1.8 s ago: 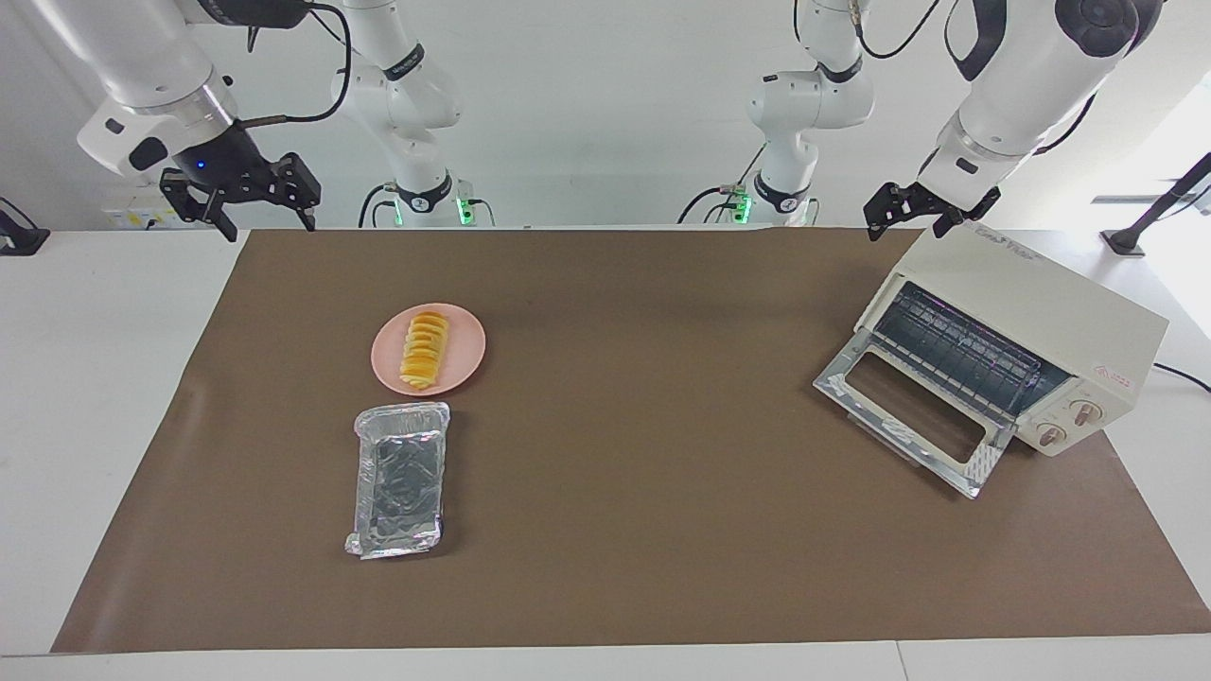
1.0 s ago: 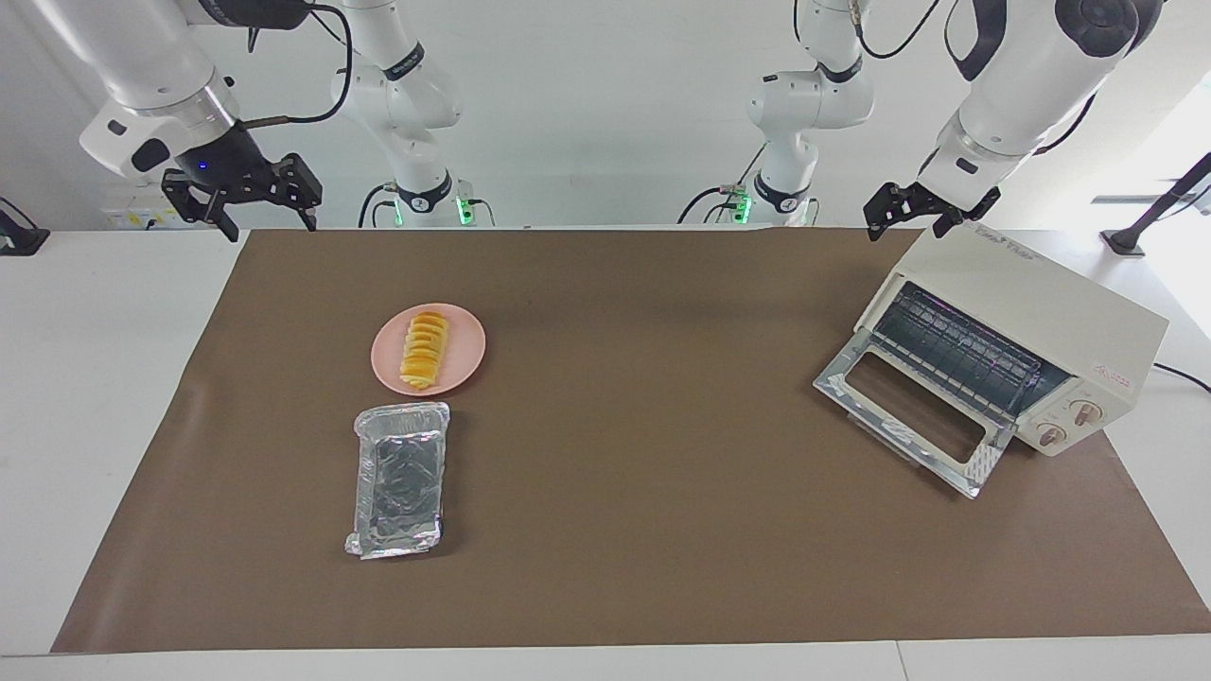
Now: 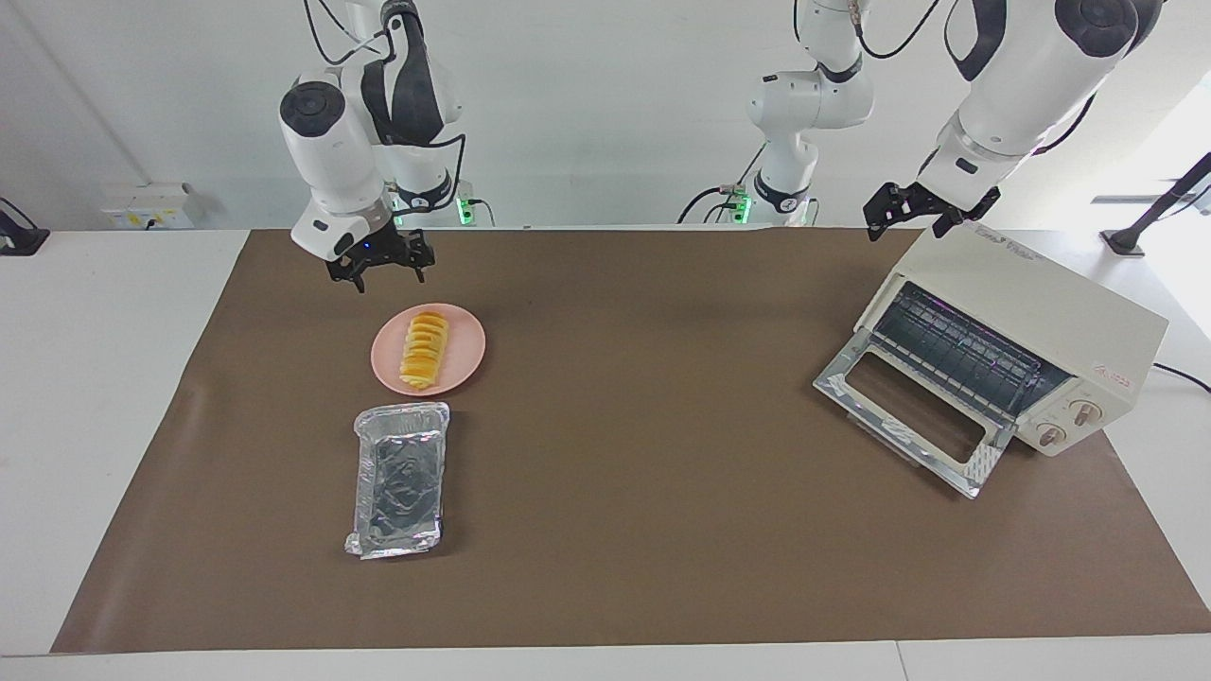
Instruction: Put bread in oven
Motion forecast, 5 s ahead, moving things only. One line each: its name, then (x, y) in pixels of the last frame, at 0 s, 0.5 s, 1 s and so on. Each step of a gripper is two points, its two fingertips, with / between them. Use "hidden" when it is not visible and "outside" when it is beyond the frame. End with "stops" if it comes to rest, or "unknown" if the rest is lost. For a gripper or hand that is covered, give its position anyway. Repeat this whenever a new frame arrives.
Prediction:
yellow ridged bread: (424, 348) (424, 348) (424, 348) (429, 348) (430, 348) (423, 337) (409, 355) (404, 399) (404, 446) (406, 481) (400, 482)
robot's right gripper: (364, 288)/(419, 279) (392, 351)/(444, 340) (402, 368)/(452, 359) (414, 370)/(444, 364) (425, 368)/(433, 366) (419, 358)/(424, 357) (402, 374)/(408, 373) (390, 434)/(396, 433) (393, 497)/(399, 496) (397, 507)/(406, 505) (353, 488)/(403, 479)

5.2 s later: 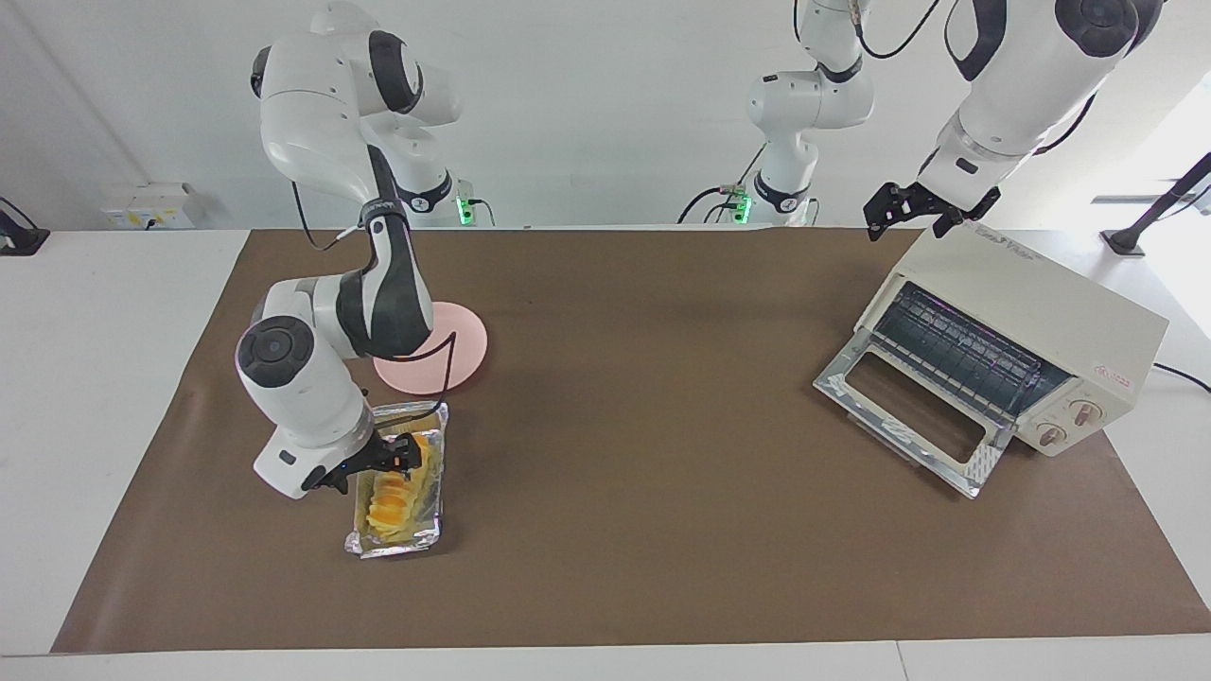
yellow ridged bread: (399, 482) (399, 482) (396, 483) (384, 484) (384, 484) (393, 449) (534, 367) (639, 343) (656, 361) stops
aluminium foil tray: (399, 479) (399, 479) (396, 479) (384, 480) (384, 481) (399, 441) (542, 357) (649, 333) (666, 353) stops
robot's left gripper: (876, 236)/(937, 231) (876, 236)/(937, 231) (876, 236)/(937, 231) (876, 236)/(937, 231) (876, 236)/(937, 231) (876, 236)/(937, 231) (876, 236)/(937, 231) (876, 236)/(937, 231) (876, 236)/(937, 231) (855, 233)/(916, 230) (794, 239)/(856, 236)
robot's right gripper: (338, 489)/(398, 476) (310, 506)/(369, 490) (323, 512)/(369, 500) (346, 506)/(351, 504) (347, 504)/(349, 503) (369, 452)/(370, 452) (496, 379)/(497, 379) (607, 355)/(608, 355) (631, 373)/(632, 373) (628, 376)/(630, 376) (601, 368)/(640, 363)

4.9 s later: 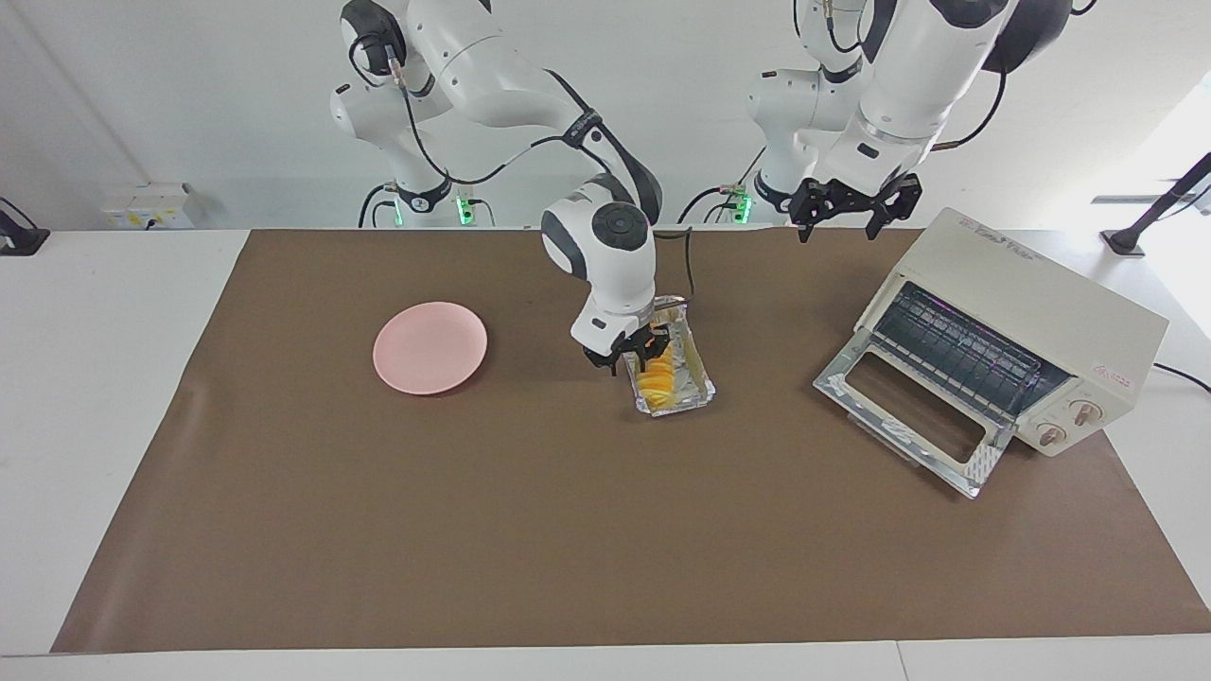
yellow ridged bread: (655, 365) (655, 365) (655, 365) (655, 365) (655, 365) (655, 365) (764, 376) (883, 362) (910, 360) (934, 362) (949, 362)
aluminium foil tray: (660, 356) (660, 356) (660, 356) (660, 356) (660, 356) (660, 356) (768, 367) (890, 350) (917, 350) (942, 352) (959, 354)
robot's left gripper: (802, 239)/(864, 235) (798, 244)/(859, 241) (713, 282)/(770, 274) (601, 353)/(650, 340) (601, 365)/(633, 354) (612, 370)/(622, 367) (716, 386)/(717, 386) (867, 384)/(868, 384) (908, 383)/(908, 382) (923, 379)/(923, 378) (925, 382)/(925, 381)
robot's right gripper: (612, 372)/(640, 368) (544, 360)/(600, 357) (423, 365)/(483, 356) (315, 341)/(382, 328) (256, 273)/(329, 265) (252, 269)/(326, 261) (247, 268)/(320, 260) (245, 261)/(319, 253) (234, 238)/(310, 230) (224, 215)/(300, 207) (243, 204)/(316, 196)

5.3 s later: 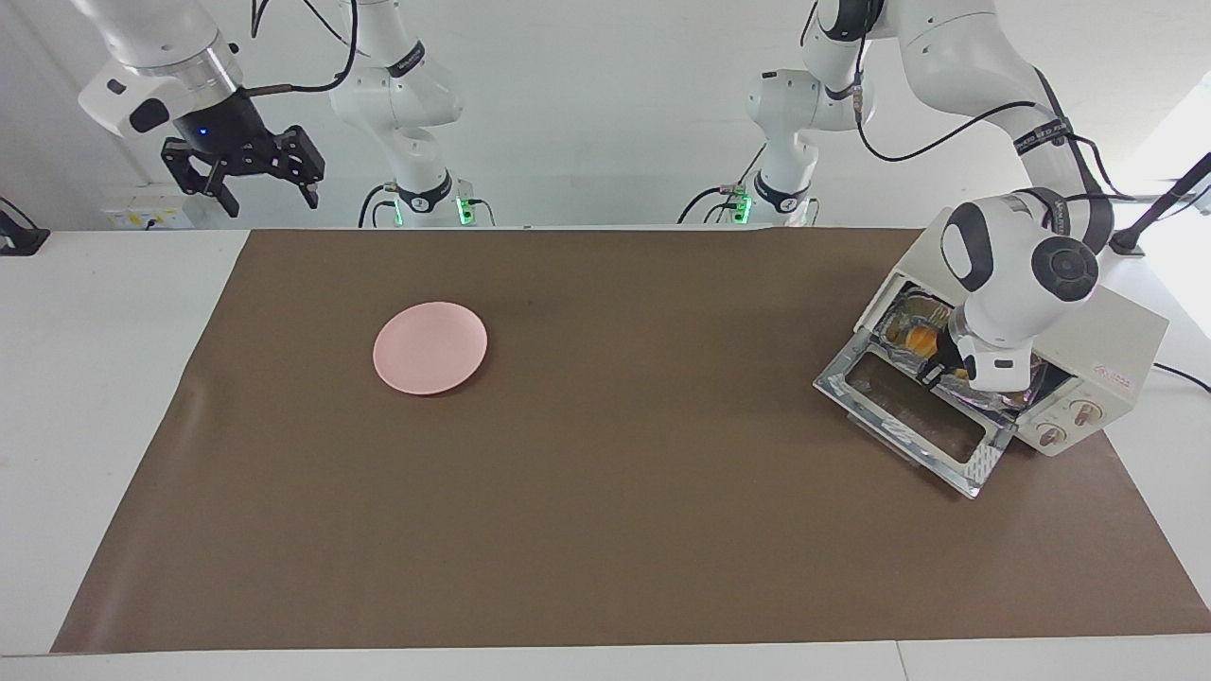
robot's left gripper: (928, 375)/(929, 374) (933, 366)/(934, 365) (923, 371)/(936, 360) (927, 376)/(968, 347) (936, 329)/(984, 305) (936, 297)/(988, 279) (916, 287)/(970, 272) (920, 259)/(975, 247) (925, 249)/(982, 240) (917, 245)/(974, 237) (892, 244)/(951, 242)

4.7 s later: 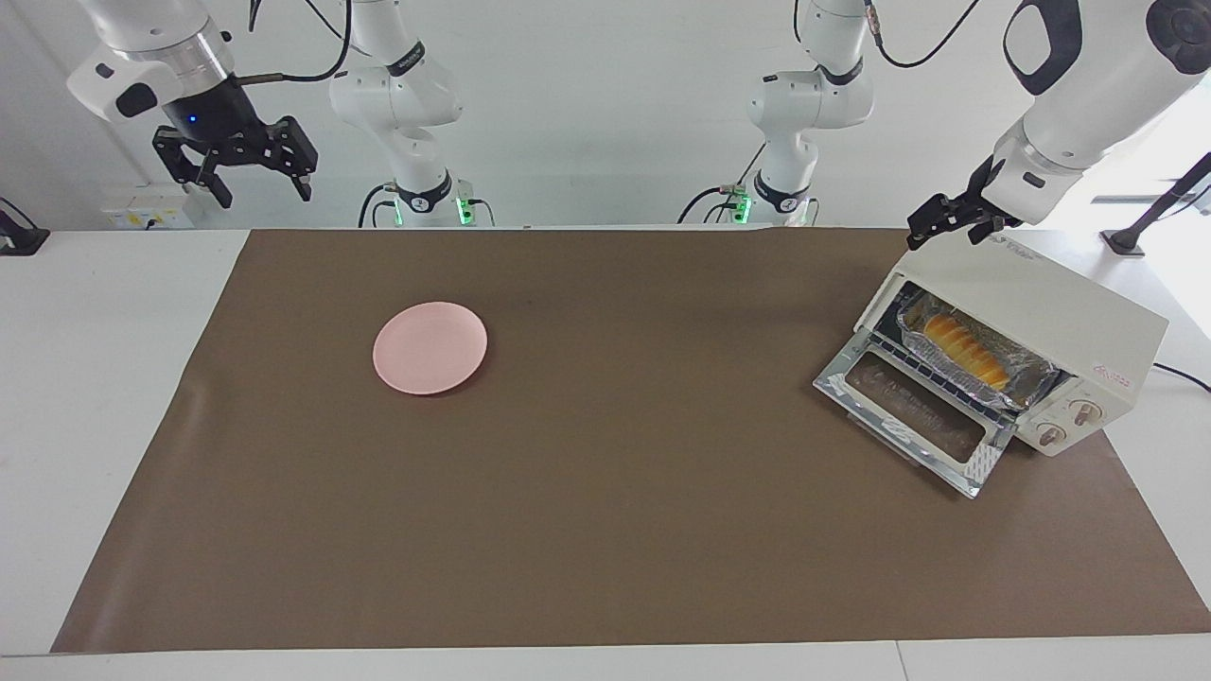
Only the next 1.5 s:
robot's left gripper: (916, 244)/(974, 237) (876, 245)/(937, 244) (881, 251)/(943, 250) (890, 267)/(952, 265)

